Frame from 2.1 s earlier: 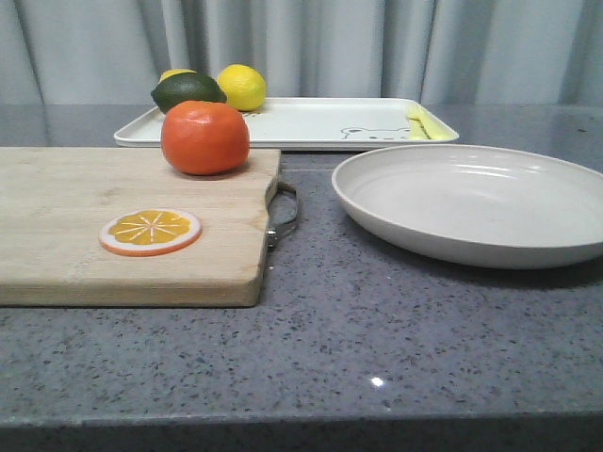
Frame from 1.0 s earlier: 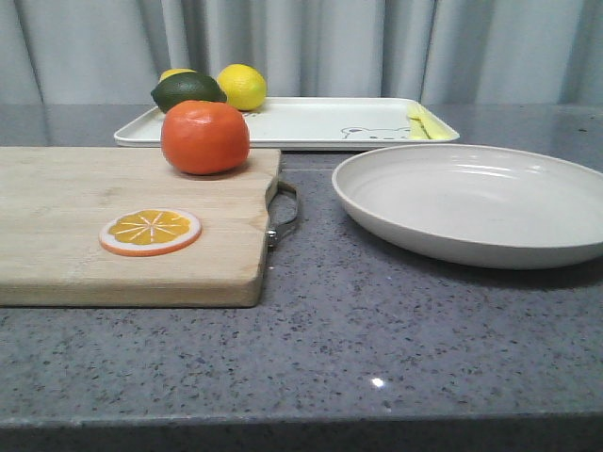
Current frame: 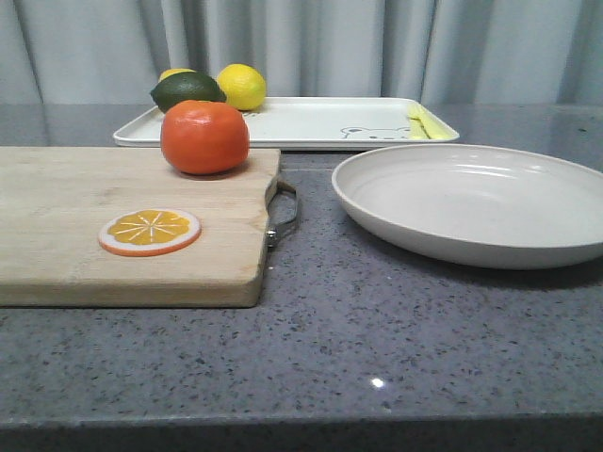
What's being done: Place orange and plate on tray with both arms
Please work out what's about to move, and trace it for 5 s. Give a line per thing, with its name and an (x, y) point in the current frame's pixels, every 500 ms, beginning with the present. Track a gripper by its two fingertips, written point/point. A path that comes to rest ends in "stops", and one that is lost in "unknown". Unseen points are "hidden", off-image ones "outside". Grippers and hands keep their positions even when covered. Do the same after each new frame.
whole orange: (204, 137) (204, 137) (204, 137) (204, 137) (204, 137) (204, 137) (204, 137) (204, 137) (213, 118) (316, 82) (446, 94)
robot's left gripper: outside outside outside outside outside (162, 72)/(222, 63) (184, 128)/(245, 119) (184, 133)/(245, 124) (191, 131)/(238, 124) (286, 59)/(339, 43) (452, 108)/(521, 99)

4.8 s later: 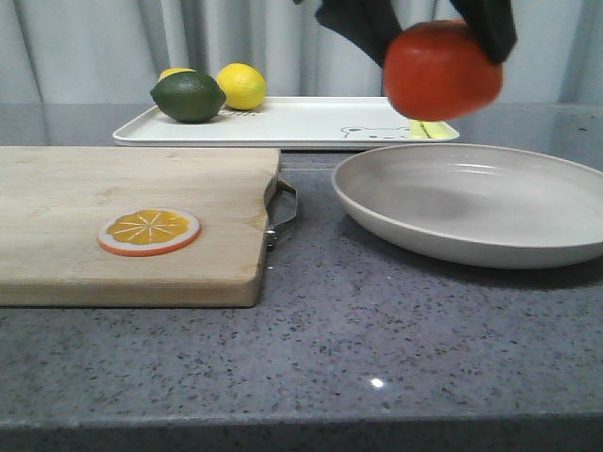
whole orange: (443, 71) (451, 128) (457, 174) stops
robot's left gripper: (414, 62)/(481, 47) (451, 146)/(517, 142) (441, 162)/(505, 162) (438, 156)/(515, 156) (460, 93)/(531, 86) (479, 48)/(480, 48) outside outside outside outside outside

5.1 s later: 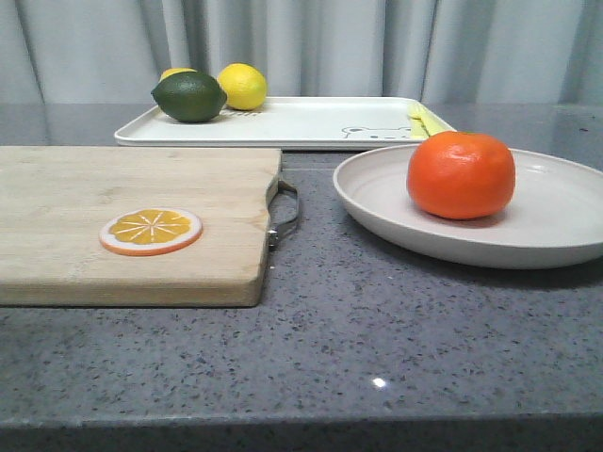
whole orange: (460, 175) (460, 175) (460, 175) (459, 175) (444, 155) (411, 106) (368, 65) (328, 52) (302, 87) (310, 100) (310, 107)
round white plate: (483, 205) (483, 205) (483, 205) (482, 206) (468, 185) (435, 131) (386, 87) (339, 67) (310, 96) (314, 100) (313, 110)
robot's right gripper: outside outside (591, 195)/outside (601, 196)/outside (594, 193)/(601, 195) (565, 142)/(569, 143) (487, 84)/(490, 86) (426, 67)/(429, 68) (393, 100)/(396, 102) (396, 105)/(399, 106) (393, 102)/(403, 108)

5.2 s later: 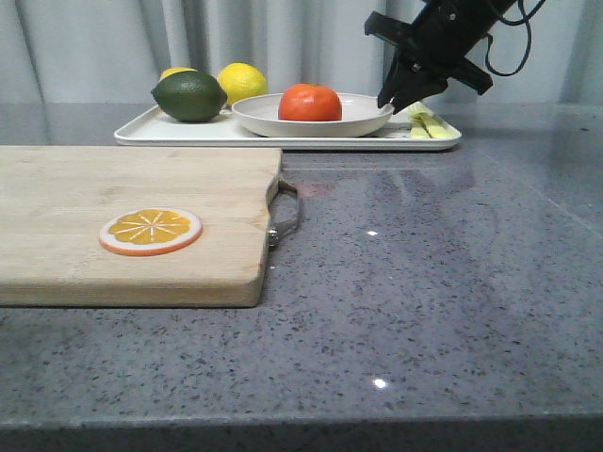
robot's right gripper: (392, 102)/(403, 108) (395, 86)/(410, 94) (421, 65)/(421, 65) (448, 40)/(448, 40) (489, 30)/(489, 30) (589, 3)/(589, 3) outside outside outside outside outside

